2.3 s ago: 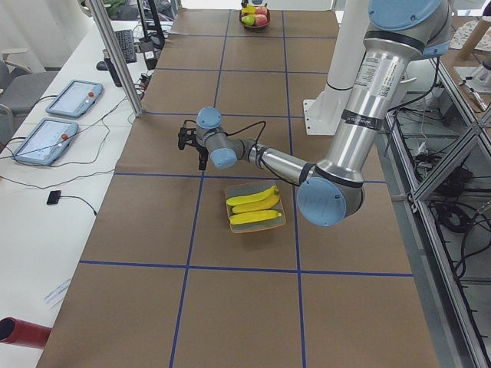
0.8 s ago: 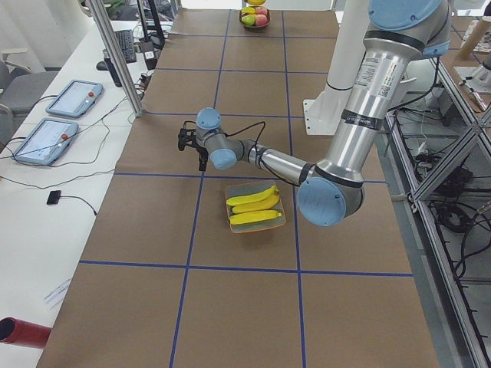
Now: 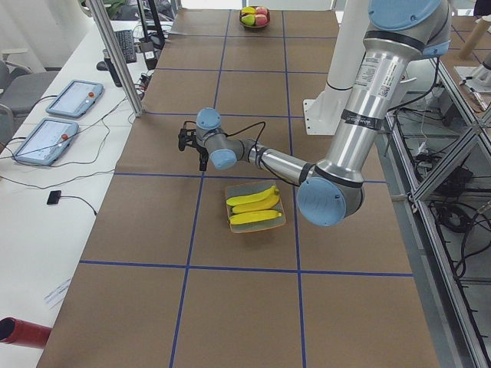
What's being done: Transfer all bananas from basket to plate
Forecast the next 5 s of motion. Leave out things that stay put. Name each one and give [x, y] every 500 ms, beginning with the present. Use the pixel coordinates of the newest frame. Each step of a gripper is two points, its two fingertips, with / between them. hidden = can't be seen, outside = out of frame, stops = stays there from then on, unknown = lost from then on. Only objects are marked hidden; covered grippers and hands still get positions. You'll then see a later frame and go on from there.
yellow banana: hidden [213, 27] [220, 40] [229, 54] [238, 68] [241, 69] [244, 70] stops
robot's left gripper: [203, 168]/[205, 150] [202, 164]/[205, 146] [206, 148]/[206, 130] [223, 117]/[220, 98] [236, 100]/[233, 81] [242, 93]/[239, 73] [244, 87]/[240, 68] [244, 84]/[241, 66] [247, 85]/[244, 66] [251, 85]/[248, 67] [251, 82]/[249, 70]
robot's right gripper: outside [201, 21]/[202, 17] [202, 43]/[204, 40] [213, 58]/[216, 55] [224, 69]/[226, 66] [228, 72]/[230, 70] stops

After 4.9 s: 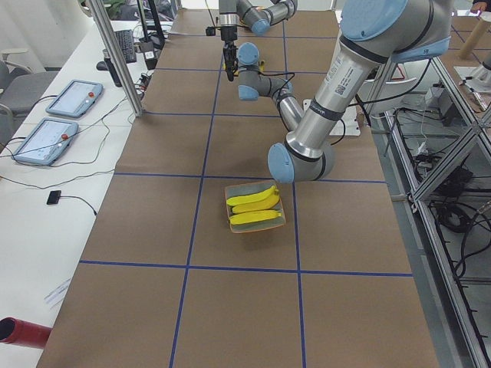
yellow banana: [247, 70] [247, 70] [247, 70] [237, 86] [231, 106] [235, 134] [239, 161] [241, 177] [242, 182] [243, 187] [245, 188]
robot's left gripper: [252, 83]/[249, 69] [251, 79]/[250, 71] [251, 80]/[250, 72] [248, 89]/[245, 80] [245, 112]/[240, 104] [246, 143]/[240, 136] [254, 166]/[246, 159] [256, 178]/[249, 171] [256, 183]/[250, 176] [257, 188]/[250, 181] [260, 190]/[250, 180]
robot's right gripper: [230, 71]/[233, 70] [231, 72]/[233, 70] [230, 69]/[234, 67] [223, 55]/[229, 54] [215, 48]/[222, 47] stops

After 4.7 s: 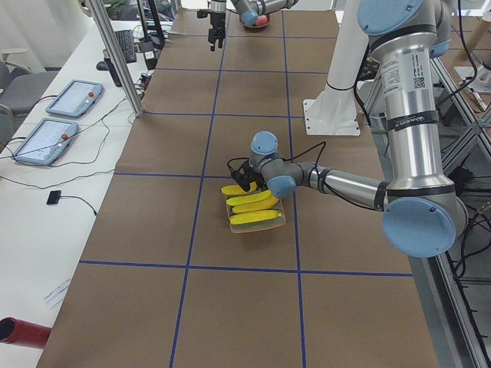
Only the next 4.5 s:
robot's left gripper: [257, 188]/[251, 181] [261, 192]/[249, 178] [250, 197]/[238, 179] [221, 205]/[216, 185] [204, 226]/[207, 203] [198, 260]/[205, 234] [200, 266]/[208, 240] stops
robot's right gripper: [213, 52]/[220, 49] [213, 52]/[220, 49] [212, 47]/[219, 44] [217, 39]/[221, 35] [226, 26]/[227, 20] [237, 12]/[237, 6] [242, 8]/[243, 3] [240, 5]/outside stops

